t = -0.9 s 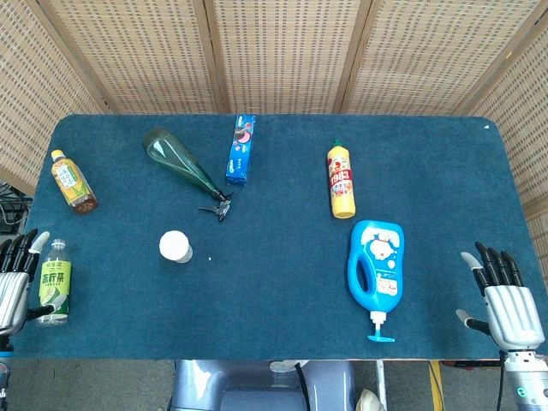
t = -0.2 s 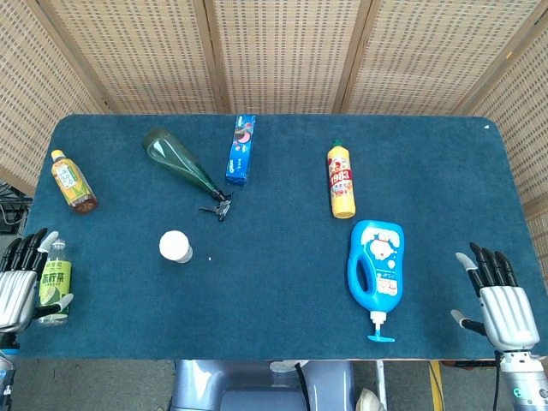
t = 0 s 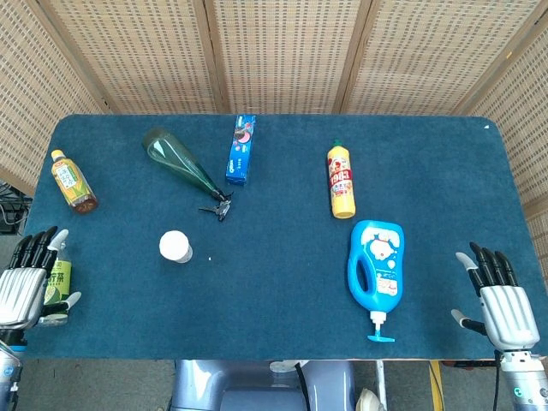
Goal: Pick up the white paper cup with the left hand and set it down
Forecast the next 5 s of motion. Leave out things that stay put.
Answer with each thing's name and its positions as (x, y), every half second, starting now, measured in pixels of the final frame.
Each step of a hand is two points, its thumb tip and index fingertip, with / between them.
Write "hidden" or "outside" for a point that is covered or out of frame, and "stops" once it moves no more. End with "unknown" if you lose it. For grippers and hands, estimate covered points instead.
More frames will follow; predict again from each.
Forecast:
white paper cup: (176, 247) (176, 247) (176, 247) (176, 247) (176, 249) (186, 246) (199, 248) (196, 252) (188, 258) stops
left robot hand: (80, 293)/(68, 230) (114, 271)/(116, 213) (152, 261)/(165, 210) (166, 267)/(181, 223) (168, 264)/(178, 230) (181, 258)/(186, 231) (193, 259)/(196, 235) (188, 264)/(192, 239) (178, 267)/(184, 227) (178, 271)/(188, 229) (193, 273)/(209, 230)

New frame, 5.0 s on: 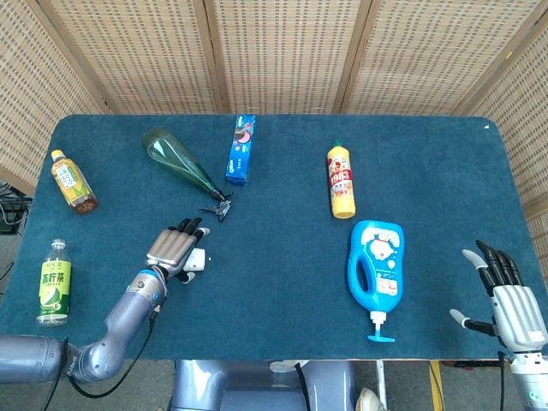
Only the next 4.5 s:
white paper cup: (186, 259) (186, 259) (186, 259) (185, 262) (198, 253) (207, 242) (206, 256) (203, 262) (190, 258) (181, 256)
left robot hand: (193, 273)/(209, 230) (192, 280)/(208, 239) (191, 281)/(207, 244) (192, 277)/(205, 249) (205, 265)/(212, 239) (212, 253)/(217, 224) (211, 266)/(216, 237) (205, 272)/(211, 244) (188, 273)/(194, 239) (178, 274)/(184, 235)
right robot hand: (451, 310)/(463, 250) (452, 309)/(467, 249) (453, 309)/(468, 249) (455, 309)/(472, 248) (457, 307)/(477, 247) (452, 307)/(470, 247) (451, 307)/(469, 247) (449, 308)/(466, 247) (447, 309)/(463, 248) (445, 309)/(461, 248)

